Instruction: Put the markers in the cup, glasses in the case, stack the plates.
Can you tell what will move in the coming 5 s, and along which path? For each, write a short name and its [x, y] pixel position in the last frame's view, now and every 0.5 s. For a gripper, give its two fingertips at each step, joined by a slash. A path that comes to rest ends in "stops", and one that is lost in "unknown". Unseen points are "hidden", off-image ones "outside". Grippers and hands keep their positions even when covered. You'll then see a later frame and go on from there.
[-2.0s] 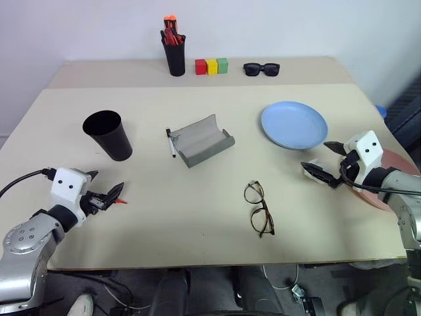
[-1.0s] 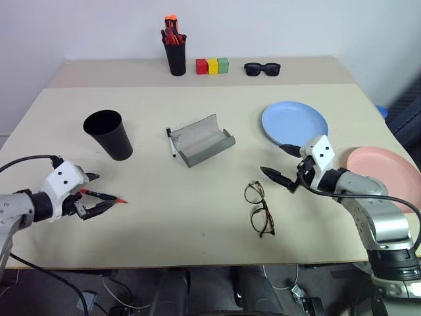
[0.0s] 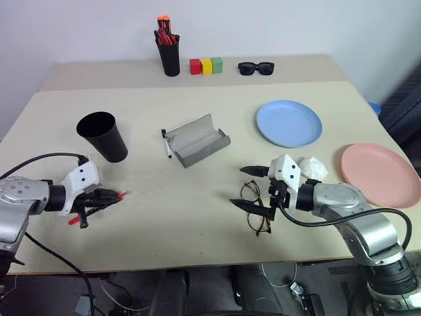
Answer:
red and black marker: [97, 208] [93, 70] [80, 91] [90, 114] hidden [97, 133] [97, 133] [97, 133] [97, 133] [97, 133] hidden
white marker with black cap: [168, 143] [168, 143] [168, 143] [168, 143] [168, 143] [167, 143] [165, 143] [160, 144] [147, 108] [120, 71] [96, 93]
left gripper: [120, 193]/[122, 198] [89, 41]/[96, 43] [74, 66]/[82, 66] [82, 91]/[89, 92] [97, 74]/[122, 82] [144, 100]/[171, 110] [150, 128]/[169, 129] [155, 142]/[161, 141] [142, 102]/[149, 101] [115, 59]/[122, 58] [91, 84]/[98, 83]
right gripper: [239, 169]/[229, 200] [208, 138]/[192, 168] [203, 129]/[184, 155] [201, 131]/[182, 157] [202, 132]/[184, 159] [210, 133]/[192, 160] [213, 136]/[194, 162] [214, 138]/[194, 163] [212, 137]/[193, 163] [203, 130]/[184, 159] [187, 117]/[167, 150]

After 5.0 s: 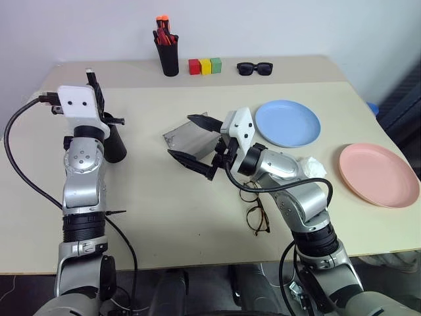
white marker with black cap: [96, 93] hidden hidden [107, 136] stops
gray glasses case: [195, 140] [195, 140] [195, 140] [195, 140] [198, 147] [203, 160] [207, 169] stops
tortoiseshell eyeglasses: [257, 208] [257, 208] [257, 208] [257, 208] [257, 208] [257, 208] [259, 208] [264, 199] [212, 155] [205, 176] [208, 177]
left gripper: [91, 84]/[98, 83] [78, 94]/[100, 95] [128, 65]/[164, 82] [187, 135]/[206, 152] [198, 154]/[208, 167] [196, 161]/[201, 176] [190, 168]/[191, 186] [171, 180]/[178, 196] [148, 181]/[157, 195] [145, 188]/[154, 202] [160, 138]/[162, 141]
right gripper: [187, 117]/[167, 150] [187, 120]/[168, 153] [201, 128]/[182, 159] [246, 147]/[232, 177] [258, 163]/[243, 189] [263, 181]/[248, 202] [264, 199]/[252, 210] [262, 196]/[259, 200] [213, 156]/[213, 163] [205, 171]/[209, 179] [216, 137]/[217, 160]

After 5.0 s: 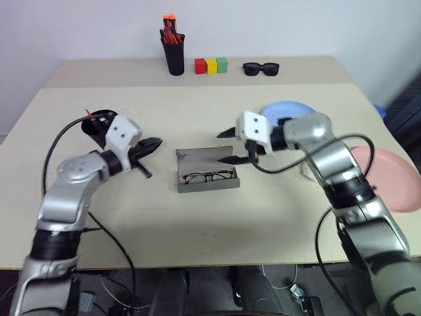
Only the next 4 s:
gray glasses case: [207, 169] [206, 173] [205, 178] [207, 184] stops
blue plate: [289, 124] [289, 124] [289, 124] [289, 124] [298, 120] [383, 144] [388, 178] stops
left gripper: [160, 138]/[162, 141] [185, 142]/[188, 145] [203, 154]/[206, 157] [202, 162]/[205, 165] [188, 158]/[191, 161] [202, 155]/[205, 158] [206, 156]/[209, 159] [197, 160]/[199, 163] [194, 159]/[197, 162]
right gripper: [216, 137]/[217, 160] [240, 146]/[232, 167] [260, 147]/[245, 165] [278, 136]/[270, 145] [281, 132]/[275, 140] [359, 160]/[351, 169] [342, 161]/[327, 179] [329, 161]/[320, 171] [375, 157]/[368, 164]

